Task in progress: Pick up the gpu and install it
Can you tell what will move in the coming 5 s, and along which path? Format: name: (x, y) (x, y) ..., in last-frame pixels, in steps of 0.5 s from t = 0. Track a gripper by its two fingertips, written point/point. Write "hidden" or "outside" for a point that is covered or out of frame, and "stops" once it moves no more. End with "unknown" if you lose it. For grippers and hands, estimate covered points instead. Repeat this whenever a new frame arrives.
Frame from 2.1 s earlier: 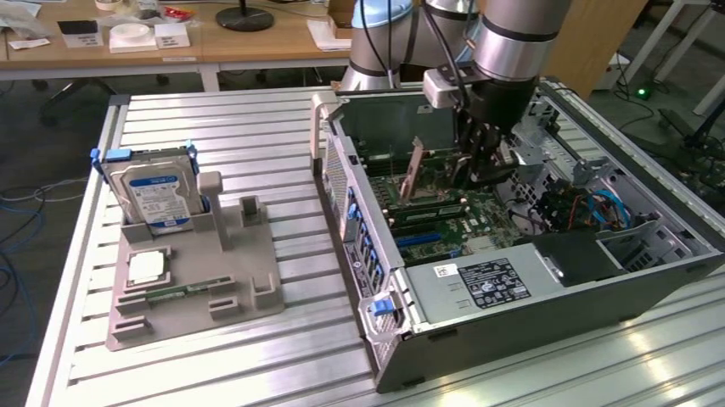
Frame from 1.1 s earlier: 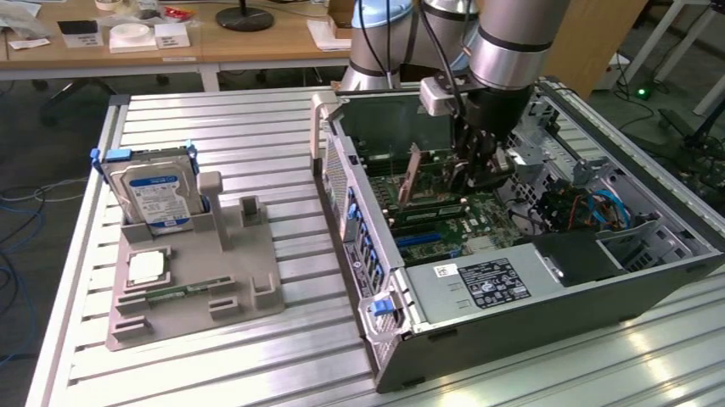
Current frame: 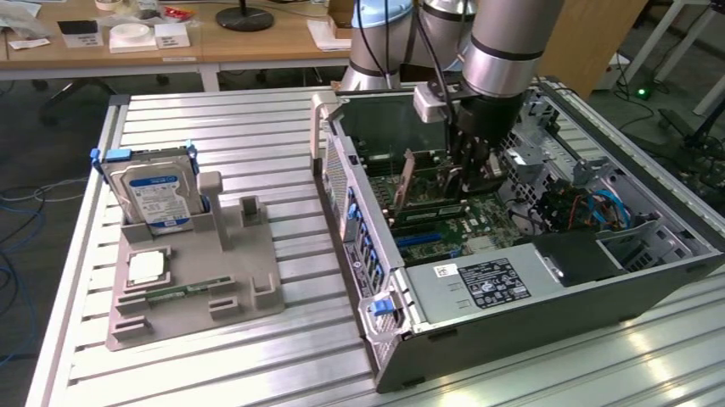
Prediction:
graphics card with metal bracket: (442, 184) (434, 193) (428, 199) (426, 202) (424, 205) (421, 207) (419, 210) (417, 213) stops
gripper: (455, 189)/(460, 198) (440, 202)/(445, 212) (440, 206)/(445, 215) (438, 210)/(443, 219) (434, 212)/(439, 221) (431, 215)/(436, 224) (429, 218)/(433, 228) (425, 220)/(430, 230) stops

